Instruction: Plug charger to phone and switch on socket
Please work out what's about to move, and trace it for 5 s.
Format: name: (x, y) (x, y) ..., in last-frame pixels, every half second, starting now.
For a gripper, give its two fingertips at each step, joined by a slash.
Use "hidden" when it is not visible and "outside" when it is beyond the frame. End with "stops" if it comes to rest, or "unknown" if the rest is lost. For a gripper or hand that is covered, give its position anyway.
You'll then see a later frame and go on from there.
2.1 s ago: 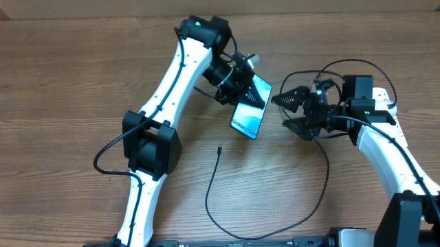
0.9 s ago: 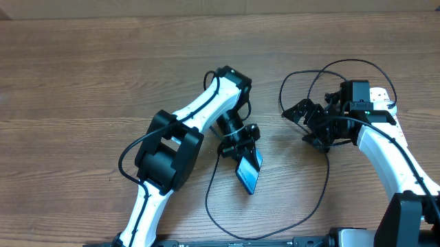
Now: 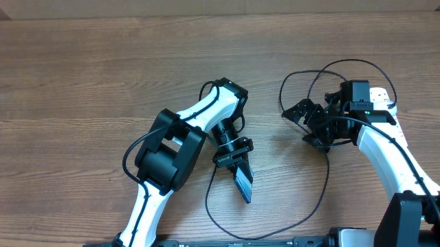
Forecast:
Galaxy smartphone: (243, 180) (254, 176) (258, 171) (256, 166) stops
robot's left gripper: (249, 183)/(249, 182) (261, 178)/(261, 178) (268, 174)/(268, 173) (264, 168)/(264, 167) stops

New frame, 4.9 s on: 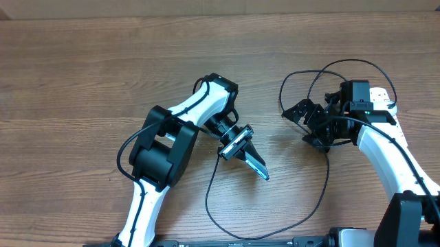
Galaxy smartphone: (254, 163) (253, 160) (249, 152) (245, 144) (245, 144) (244, 141) (242, 127) (220, 119) (198, 111) (184, 106) (184, 107)
robot's left gripper: (263, 166)/(263, 166) (260, 162)/(260, 162) (255, 148)/(255, 148) (255, 145)/(255, 145) (255, 145)/(255, 145) (253, 144)/(253, 144) (253, 120)/(253, 120) (227, 105)/(227, 105) (196, 99)/(196, 99) (194, 103)/(194, 103) (194, 103)/(194, 103)
robot's right gripper: (285, 116)/(304, 137) (285, 116)/(304, 137) (285, 116)/(304, 137) (285, 116)/(304, 137) (285, 116)/(304, 137) (285, 116)/(304, 137) (286, 113)/(303, 135) (264, 135)/(275, 142) (229, 155)/(245, 158) (219, 158)/(231, 161) (217, 159)/(224, 160)

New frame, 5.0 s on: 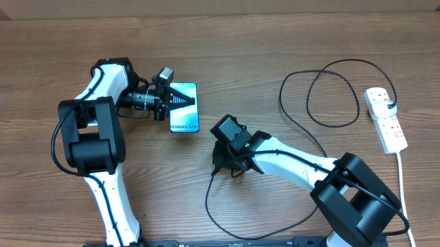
Galaxy smartphone: (184, 107) (184, 107) (184, 108) (184, 108) (184, 108) (184, 108) (184, 109) (184, 108) (186, 101) (186, 95) (186, 94)
black charger cable: (306, 142) (306, 142) (318, 136) (318, 137) (318, 137) (318, 137) (318, 137) (318, 137) (315, 138) (312, 139) (307, 139)
robot's left gripper: (194, 103)/(194, 103) (194, 103)/(194, 103) (194, 104)/(194, 104) (194, 104)/(194, 104) (194, 104)/(194, 104) (194, 104)/(194, 104) (194, 104)/(194, 104) (193, 107)/(193, 107) (193, 99)/(193, 99) (196, 88)/(196, 88) (196, 87)/(196, 86)
robot's right gripper: (217, 159)/(224, 160) (224, 159)/(224, 159) (280, 133)/(280, 133) (282, 138)/(283, 138) (280, 136)/(290, 140) (283, 138)/(288, 141) (282, 137)/(285, 138) (283, 137)/(283, 137) (262, 135)/(262, 135) (228, 146)/(228, 146) (206, 148)/(206, 148)

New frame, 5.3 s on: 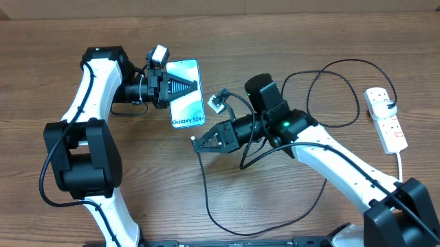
Galaxy smartphone: (186, 93) (186, 93) (185, 93) (185, 93) (184, 92) (184, 92) (181, 91) (175, 89) (175, 93) stops
black charger cable: (304, 139) (302, 137) (301, 136) (301, 136) (304, 136) (306, 136) (307, 137) (309, 141) (314, 142) stops
robot's left gripper: (196, 86)/(196, 86) (196, 86)/(196, 86) (196, 86)/(196, 86) (195, 85)/(195, 85) (195, 84)/(195, 84) (194, 85)/(194, 85) (194, 85)/(194, 85) (184, 83)/(184, 82) (184, 87)/(184, 87) stops
robot's right gripper: (197, 148)/(197, 148) (193, 139)/(193, 139) (192, 138)/(192, 138) (190, 136)/(190, 136) (191, 134)/(191, 134) (198, 131)/(198, 131) (198, 131)/(198, 131) (223, 151)/(223, 151) (270, 147)/(270, 147) (280, 156)/(280, 156) (276, 156)/(282, 157)

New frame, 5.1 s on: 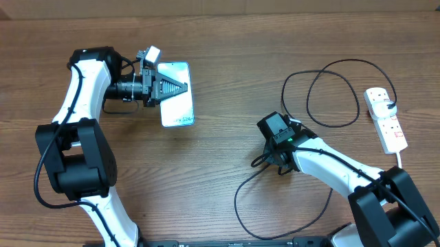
robot's right gripper: (276, 155)/(282, 157) (277, 156)/(277, 156) (278, 150)/(283, 152) (275, 147)/(284, 151) (273, 145)/(285, 150) (278, 146)/(285, 149) (283, 148)/(284, 148) (279, 147)/(284, 149) (278, 147)/(285, 150) (276, 151)/(286, 155) (280, 153)/(285, 155)

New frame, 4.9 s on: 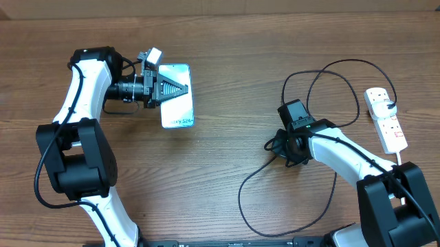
Galaxy smartphone: (177, 96) (178, 99) (179, 102) (188, 96) (196, 94) stops
black charger cable: (316, 141) (316, 142) (316, 142) (313, 142) (311, 141) (310, 140) (308, 138) (305, 137) stops
robot's left gripper: (186, 91)/(186, 91) (186, 91)/(186, 91) (189, 99)/(189, 98) (200, 86)/(200, 86) (209, 88)/(209, 88) stops
robot's right gripper: (279, 153)/(285, 155) (283, 154)/(283, 154) (281, 152)/(281, 152) (253, 156)/(253, 156) (231, 156)/(231, 156) (228, 147)/(228, 147) (212, 146)/(212, 146) (205, 142)/(205, 142) (204, 137)/(204, 137) stops

